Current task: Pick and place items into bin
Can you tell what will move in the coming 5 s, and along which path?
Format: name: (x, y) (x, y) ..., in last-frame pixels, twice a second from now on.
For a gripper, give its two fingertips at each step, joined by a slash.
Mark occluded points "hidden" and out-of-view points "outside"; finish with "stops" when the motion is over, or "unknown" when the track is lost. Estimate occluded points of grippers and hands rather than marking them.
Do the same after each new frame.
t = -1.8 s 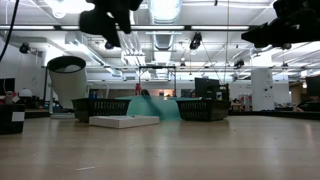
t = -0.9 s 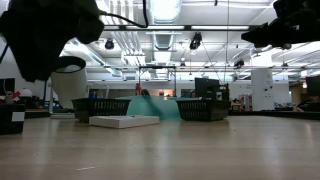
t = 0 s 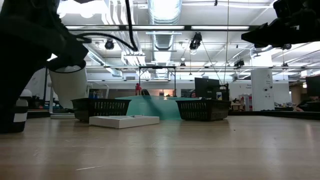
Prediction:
black box with white label: (11, 118) (14, 119) (14, 119) (14, 118) (17, 118) (37, 107) (57, 96) (75, 94) (89, 98) (98, 107) hidden
robot's left gripper: (2, 105)/(4, 107) (9, 105)/(11, 108) (23, 108)/(20, 110) (13, 122)/(5, 127) (11, 124)/(6, 128) (24, 122)/(18, 129) (31, 118)/(25, 120) (101, 83)/(103, 84) (102, 90)/(105, 90) (99, 87)/(103, 89) (55, 68)/(71, 54)

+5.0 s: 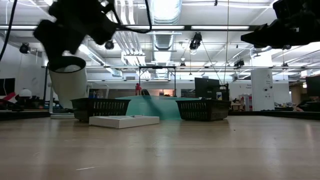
small teal box: hidden hidden hidden hidden hidden hidden hidden (91, 98) (116, 85) (109, 93) hidden
robot's left gripper: (55, 68)/(71, 54) outside outside outside outside outside outside (24, 127)/(25, 124) (123, 88)/(126, 89) (108, 95)/(111, 98) (114, 88)/(124, 90)

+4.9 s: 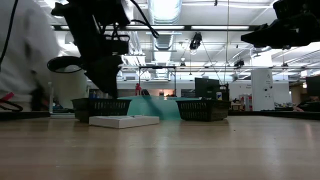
flat white box: (124, 122) (124, 122) (124, 122) (124, 122) (124, 122) (125, 122) (133, 122) (160, 106) (191, 75) (201, 82) (206, 92)
robot's left gripper: (108, 93)/(115, 97) (143, 66)/(157, 57) (145, 103)/(160, 95) (139, 114)/(156, 108) (134, 128)/(153, 124) (137, 130)/(146, 128) (141, 130)/(141, 130) (173, 99)/(173, 98) (202, 63)/(202, 63) (209, 77)/(209, 77) (211, 82)/(211, 82)

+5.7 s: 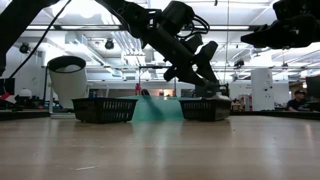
robot's left gripper: (204, 83)/(214, 80) (208, 65)/(219, 57) (189, 15)/(193, 11) (158, 3)/(158, 3) (137, 4)/(137, 4) (116, 16)/(116, 15) (117, 16)/(117, 16) (118, 20)/(118, 19) (118, 21)/(118, 21) (117, 23)/(117, 23) (117, 24)/(117, 24)
robot's right gripper: (242, 40)/(240, 40) (242, 40)/(240, 40) (257, 33)/(253, 34) outside (248, 13)/(244, 17) (267, 42)/(263, 45) outside outside outside outside outside

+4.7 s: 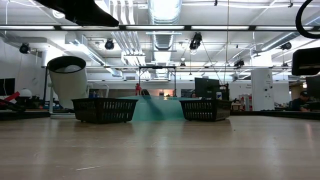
flat white box: hidden hidden hidden hidden hidden (213, 78) (211, 97) (210, 100) hidden hidden hidden
robot's right gripper: outside outside outside (281, 103)/(281, 103) (231, 62)/(231, 62) (207, 70)/(207, 70) (204, 90)/(204, 90) (205, 94)/(205, 94) (207, 95)/(203, 92) (193, 47)/(192, 47) (229, 35)/(229, 35)

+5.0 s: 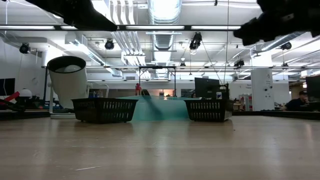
robot's left gripper: (116, 28)/(116, 28) (116, 28)/(116, 28) (106, 50)/(106, 50) (89, 21)/(89, 20) (79, 42)/(79, 42) (72, 47)/(71, 46) (72, 44)/(71, 44) (72, 47)/(71, 47) (73, 44)/(72, 44) stops
robot's right gripper: (229, 35)/(229, 35) (248, 33)/(248, 33) (251, 48)/(251, 48) (252, 50)/(251, 50) (251, 50)/(251, 50) (250, 50)/(250, 50) (249, 42)/(249, 42) (246, 47)/(246, 47) stops

